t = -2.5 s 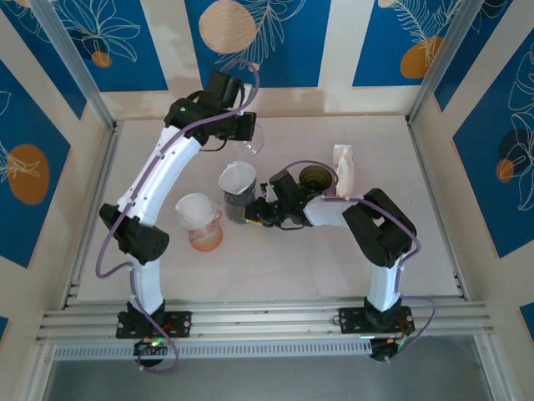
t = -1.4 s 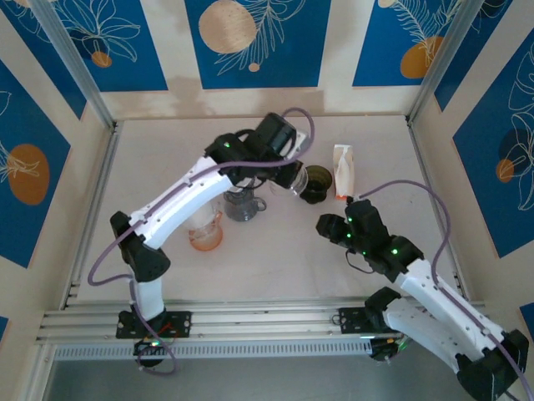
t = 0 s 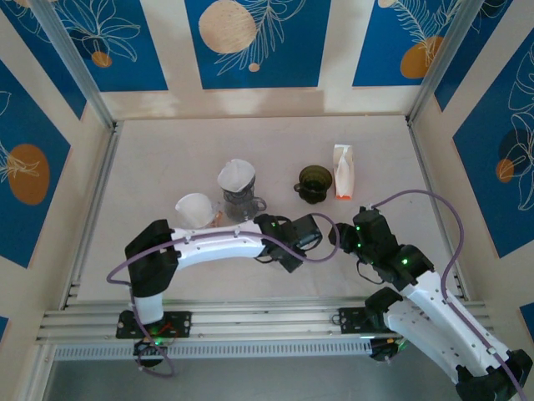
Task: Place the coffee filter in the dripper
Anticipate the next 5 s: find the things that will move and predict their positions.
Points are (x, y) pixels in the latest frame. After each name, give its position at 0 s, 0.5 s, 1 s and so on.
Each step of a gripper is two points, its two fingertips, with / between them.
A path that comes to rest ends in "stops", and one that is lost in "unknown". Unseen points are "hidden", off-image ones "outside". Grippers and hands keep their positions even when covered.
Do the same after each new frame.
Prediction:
dark green coffee dripper: (314, 184) (314, 184) (314, 184) (314, 184) (313, 183) (310, 183) (307, 181) (306, 187) (302, 208) (291, 229) (285, 235)
robot's left gripper: (289, 252)/(296, 260) (288, 228)/(305, 244) (246, 201)/(276, 221) (230, 206)/(260, 225) (227, 205)/(257, 224) stops
robot's right gripper: (335, 231)/(350, 237) (328, 231)/(344, 237) (320, 196)/(336, 201) (325, 178)/(339, 185) (319, 181)/(329, 188) (319, 184)/(320, 185) (318, 184)/(320, 185) (321, 186)/(323, 187) (317, 207)/(319, 208) (305, 233)/(307, 233) (297, 229)/(299, 229)

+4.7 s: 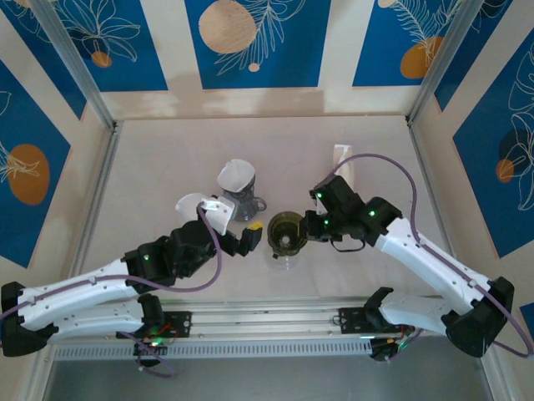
robot's right gripper: (302, 231)/(303, 231) (297, 231)/(299, 231) (297, 232)/(299, 232) (296, 233)/(300, 233) (294, 229)/(312, 231) (323, 187)/(339, 190) (338, 166)/(349, 168) (343, 163)/(351, 163) (345, 162)/(353, 162) stops

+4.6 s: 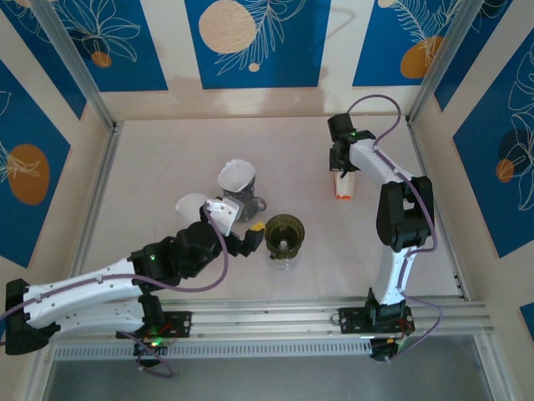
white paper coffee filter: hidden hidden hidden (316, 216) (296, 235) (289, 231) (284, 224) (281, 219) (287, 228) (288, 233) (283, 230)
robot's left gripper: (229, 204)/(259, 222) (229, 204)/(260, 221) (231, 205)/(261, 222) (231, 204)/(262, 221) (232, 202)/(263, 220) (237, 204)/(267, 223) (250, 205)/(273, 219) (254, 208)/(274, 218) (256, 210)/(275, 220) (261, 214)/(279, 225) (260, 220)/(275, 229)
robot's right gripper: (348, 165)/(349, 165) (351, 164)/(352, 164) (349, 182)/(350, 182) (325, 208)/(326, 208) (304, 219)/(305, 219) (301, 217)/(302, 217) (299, 214)/(299, 213) (301, 214)/(302, 214) (306, 216)/(307, 216) (301, 221)/(302, 220) (296, 220)/(297, 220)

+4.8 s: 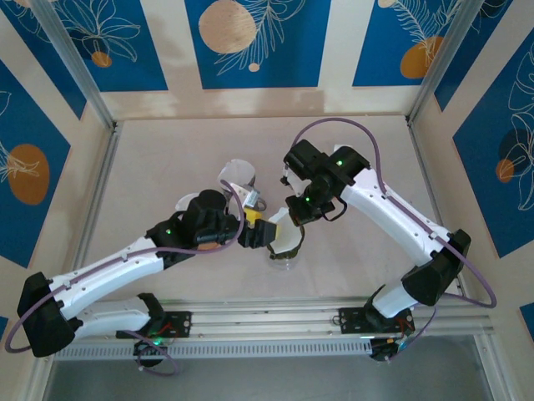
robot's left gripper: (262, 216)/(278, 226) (260, 223)/(273, 230) (260, 224)/(274, 231) (259, 224)/(275, 231) (258, 222)/(275, 231) (254, 226)/(268, 232) (254, 226)/(268, 232) (254, 227)/(269, 233) stops
robot's right gripper: (297, 221)/(298, 221) (294, 223)/(300, 221) (291, 228)/(307, 226) (296, 230)/(296, 230) (299, 230)/(300, 229) (300, 230)/(301, 229) (290, 224)/(310, 219) (284, 232)/(305, 225) (284, 233)/(306, 226) (286, 239)/(307, 232) (286, 240)/(308, 233)

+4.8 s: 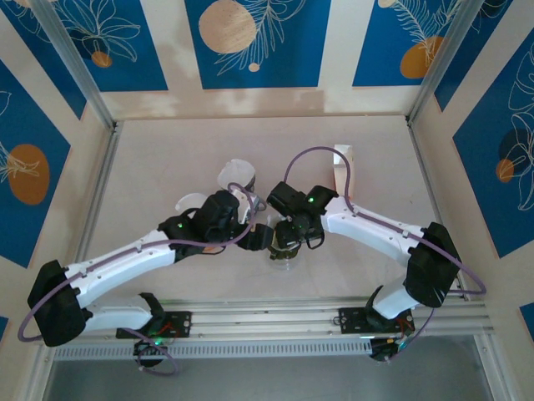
robot's right gripper: (286, 240)/(308, 233) (286, 240)/(308, 233) (285, 236)/(307, 230) (295, 228)/(318, 224) (294, 230)/(317, 225) (287, 238)/(309, 232) (287, 240)/(308, 233) (292, 231)/(315, 225) (305, 242)/(319, 242) (298, 248)/(315, 248) (298, 230)/(320, 229)

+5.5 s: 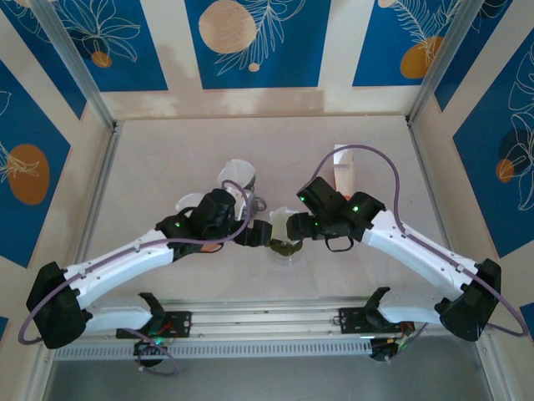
robot's right gripper: (294, 230)/(316, 228) (290, 228)/(312, 225) (287, 234)/(309, 229) (287, 229)/(310, 226) (285, 233)/(308, 229) (286, 235)/(308, 230) (287, 234)/(309, 230) (287, 234)/(309, 230) (291, 223)/(314, 219) (305, 224)/(328, 222) (295, 229)/(318, 225)

